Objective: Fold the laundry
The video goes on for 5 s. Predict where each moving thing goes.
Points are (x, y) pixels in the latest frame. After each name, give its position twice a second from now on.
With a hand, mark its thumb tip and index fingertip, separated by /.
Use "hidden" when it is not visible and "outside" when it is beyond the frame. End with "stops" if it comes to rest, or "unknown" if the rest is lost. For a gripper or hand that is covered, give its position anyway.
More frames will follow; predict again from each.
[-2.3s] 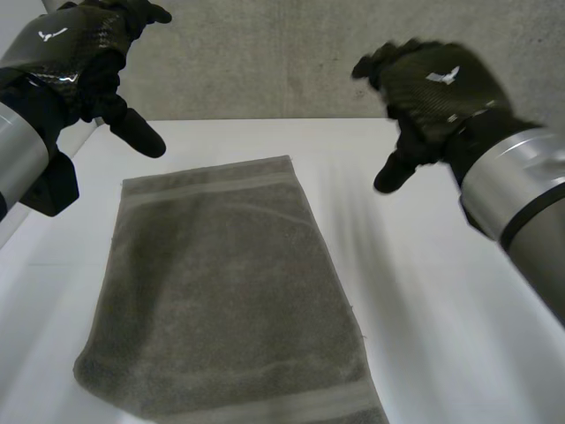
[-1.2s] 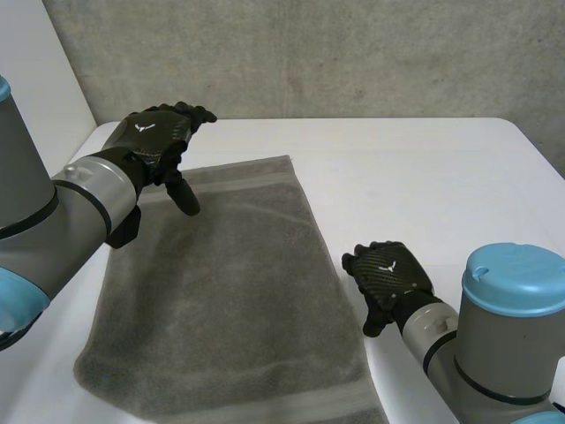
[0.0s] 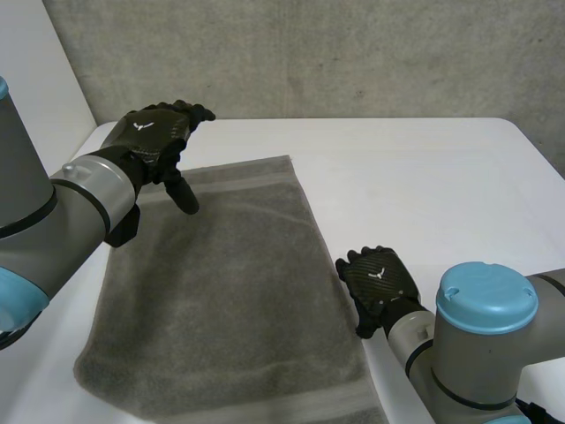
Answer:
gray towel: (225, 299) (224, 299) (224, 299) (225, 299) (225, 299) (224, 299) (218, 296) (217, 294) (202, 289) (199, 288) (197, 288)
left robot hand: (192, 209)/(213, 117) (192, 209)/(213, 116) (191, 206)/(211, 113) (192, 207)/(212, 114) (192, 208)/(212, 116) (192, 209)/(213, 117) (191, 206)/(211, 113) (181, 199)/(199, 107) (184, 203)/(203, 111) (203, 210)/(226, 125) (169, 233)/(189, 144)
right robot hand: (363, 333)/(340, 267) (334, 322)/(309, 269) (325, 327)/(297, 273) (350, 311)/(324, 260) (347, 310)/(316, 267) (341, 307)/(308, 274) (300, 287)/(277, 258) (296, 279)/(279, 258) (313, 197)/(304, 185) (356, 284)/(336, 227) (305, 271)/(296, 253)

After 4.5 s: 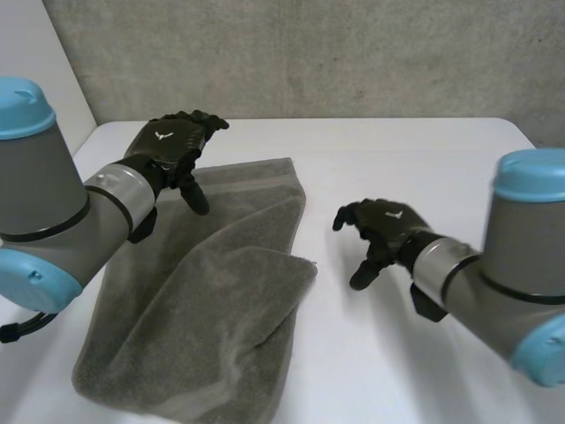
gray towel: (199, 288) (197, 288) (218, 284) (258, 258) (288, 236) (281, 241) (272, 187) (259, 267) (260, 291) (261, 293) (256, 162)
left robot hand: (203, 210)/(226, 125) (169, 233)/(189, 144) (252, 199)/(294, 126) (214, 156)/(239, 115) (198, 142)/(210, 125) (265, 228)/(278, 211) (162, 145)/(171, 120) (185, 276)/(199, 237) (174, 257)/(196, 184) (190, 263)/(221, 209) outside
right robot hand: (356, 284)/(336, 227) (305, 271)/(296, 253) (304, 227)/(290, 205) (322, 162)/(309, 142) (329, 106)/(315, 87) (300, 92)/(283, 73) (312, 83)/(295, 67) (326, 200)/(312, 188) (328, 248)/(309, 228) (320, 269)/(298, 248) outside

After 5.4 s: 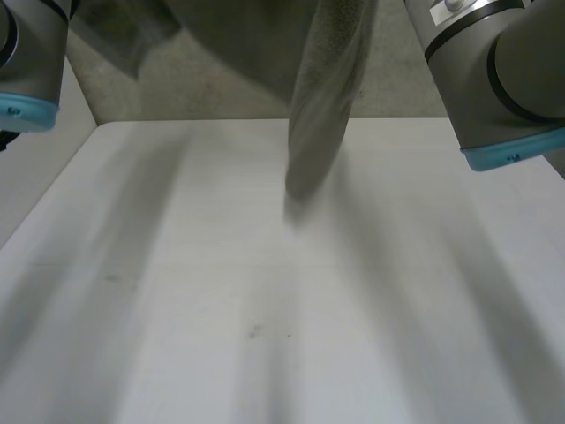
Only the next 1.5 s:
gray towel: (252, 31) (249, 221) (248, 226) (247, 231)
left robot hand: outside (174, 246)/(183, 227) (169, 254)/(184, 225) (164, 262)/(186, 223)
right robot hand: outside (316, 256)/(298, 240) (341, 263)/(320, 222) (367, 270)/(341, 203)

